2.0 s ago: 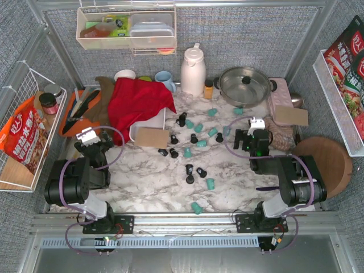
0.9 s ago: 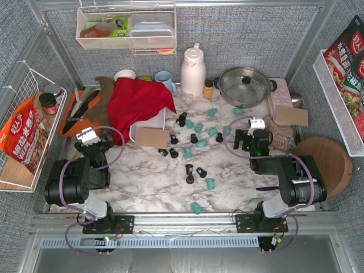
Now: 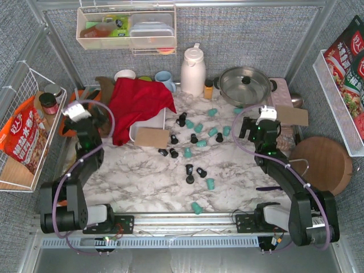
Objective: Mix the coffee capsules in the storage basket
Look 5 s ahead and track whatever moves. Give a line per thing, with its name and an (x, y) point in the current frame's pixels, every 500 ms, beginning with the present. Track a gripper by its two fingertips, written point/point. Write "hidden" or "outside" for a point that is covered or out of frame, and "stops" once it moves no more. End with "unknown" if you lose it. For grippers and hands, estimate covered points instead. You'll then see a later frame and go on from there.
red cloth: (136, 105) (136, 105) (136, 105) (138, 106) (131, 105) (89, 97) (109, 112) stops
robot's left gripper: (80, 119)/(97, 109) (105, 114)/(123, 105) (133, 101)/(151, 105) (141, 110)/(149, 113) (122, 85)/(122, 85) (73, 63)/(73, 63) (90, 87)/(90, 87) (86, 91)/(103, 81) (117, 135)/(134, 129) (127, 143)/(142, 138) (130, 144)/(143, 139)
robot's right gripper: (244, 126)/(263, 128) (241, 126)/(261, 129) (239, 126)/(258, 128) (237, 126)/(256, 128) (237, 127)/(255, 129) (235, 128)/(254, 129) (234, 128)/(253, 129) (234, 128)/(252, 129) (220, 130)/(238, 128) (185, 135)/(202, 130) (164, 134)/(181, 128)

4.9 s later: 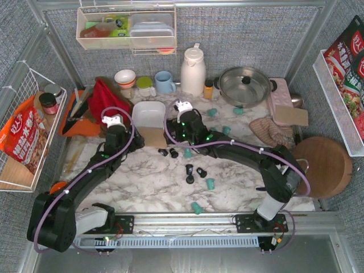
brown cardboard piece: (152, 137) (152, 139) (153, 141) (154, 143) (154, 142) (157, 132) (211, 105) (274, 117) (274, 113) (277, 104) (264, 133)
robot's left gripper: (129, 143)/(144, 138) (130, 146)/(142, 141) (131, 149)/(142, 145) (132, 150)/(143, 145) (129, 143)/(141, 138) (112, 125)/(128, 118) (100, 113)/(122, 109) (105, 117)/(126, 114) stops
robot's right gripper: (165, 133)/(182, 127) (160, 137)/(177, 132) (154, 139)/(170, 135) (156, 144)/(167, 141) (161, 144)/(161, 144) (165, 135)/(165, 135) (220, 115)/(220, 115) (268, 131)/(268, 131) (270, 124)/(270, 124) (271, 110)/(272, 110) (264, 128)/(274, 135)

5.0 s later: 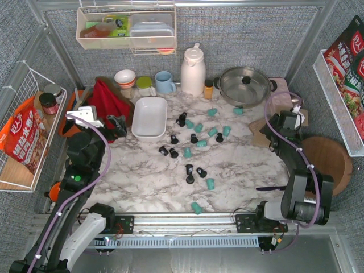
black coffee capsule: (163, 151) (163, 151) (163, 151) (163, 151) (163, 151) hidden hidden hidden hidden hidden (157, 134)
robot's left gripper: (102, 118)/(124, 115) (106, 118)/(127, 116) (124, 117)/(142, 114) (149, 127)/(165, 126) (157, 146)/(171, 147) (158, 148)/(172, 152) (158, 147)/(172, 151) (159, 150)/(170, 153) (160, 149)/(169, 151) (155, 124)/(165, 125) (145, 127)/(161, 125)
robot's right gripper: (265, 128)/(275, 135) (256, 127)/(273, 134) (227, 142)/(243, 139) (225, 139)/(242, 136) (223, 140)/(240, 137) (222, 141)/(239, 137) (222, 141)/(238, 137) (221, 141)/(238, 138) (221, 141)/(238, 137) (220, 141)/(236, 137) (219, 142)/(235, 138)

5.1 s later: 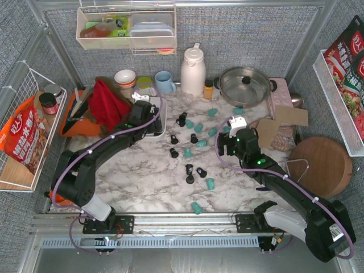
teal coffee capsule: (201, 143) (201, 143) hidden hidden hidden (195, 144) (196, 140) (197, 138) (196, 137) (195, 132) hidden
robot's left gripper: (146, 127)/(161, 125) (145, 125)/(161, 125) (142, 127)/(159, 127) (143, 128)/(160, 129) (149, 129)/(165, 130) (171, 129)/(183, 133) (184, 137)/(193, 142) (191, 138)/(198, 143) (195, 140)/(198, 142) (180, 126)/(185, 128) (150, 117)/(156, 116)
robot's right gripper: (218, 143)/(234, 138) (205, 145)/(220, 141) (193, 147)/(207, 142) (194, 146)/(205, 143) (196, 146)/(203, 143) (193, 148)/(197, 140) (193, 145)/(198, 137) (193, 145)/(198, 136) (193, 146)/(199, 135) (197, 147)/(209, 131) (203, 164)/(216, 155)

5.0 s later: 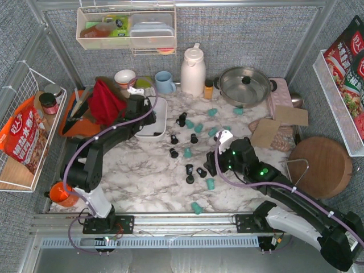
teal coffee capsule: (210, 184) (210, 184) (210, 184) hidden hidden hidden (204, 146) (206, 142) (197, 136) (175, 120) hidden
robot's left gripper: (150, 117)/(156, 116) (142, 122)/(159, 119) (136, 130)/(153, 127) (135, 130)/(152, 127) (135, 130)/(153, 128) (162, 131)/(177, 134) (188, 134)/(198, 142) (200, 140)/(207, 146) (201, 138)/(205, 142) (174, 121)/(179, 123) (142, 112)/(150, 111)
robot's right gripper: (204, 164)/(216, 155) (198, 178)/(203, 161) (211, 188)/(207, 170) (211, 191)/(207, 175) (210, 186)/(208, 177) (200, 169)/(201, 159) (201, 148)/(206, 140) (200, 148)/(205, 139) (199, 149)/(207, 137) (200, 156)/(210, 138) (190, 172)/(200, 158)

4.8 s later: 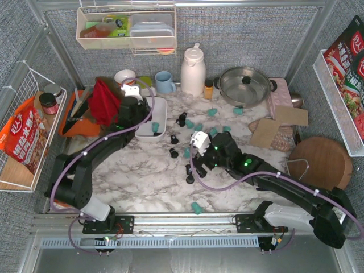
black coffee capsule: (190, 179) (190, 179) hidden hidden hidden (196, 159) (196, 155) (194, 155) (192, 155) (192, 153) (190, 151)
robot's left gripper: (145, 110)/(152, 110) (140, 116)/(155, 114) (134, 123)/(151, 121) (132, 124)/(148, 120) (135, 124)/(151, 121) (152, 131)/(167, 134) (175, 142)/(185, 160) (189, 143)/(196, 165) (192, 148)/(197, 161) (193, 150)/(197, 160) (190, 146)/(194, 155)
robot's right gripper: (192, 165)/(202, 149) (189, 176)/(198, 167) (184, 178)/(191, 172) (184, 180)/(191, 175) (186, 179)/(189, 177) (190, 165)/(194, 163) (199, 150)/(203, 148) (194, 154)/(198, 151) (193, 155)/(196, 153) (191, 156)/(196, 152) (194, 155)/(204, 147)

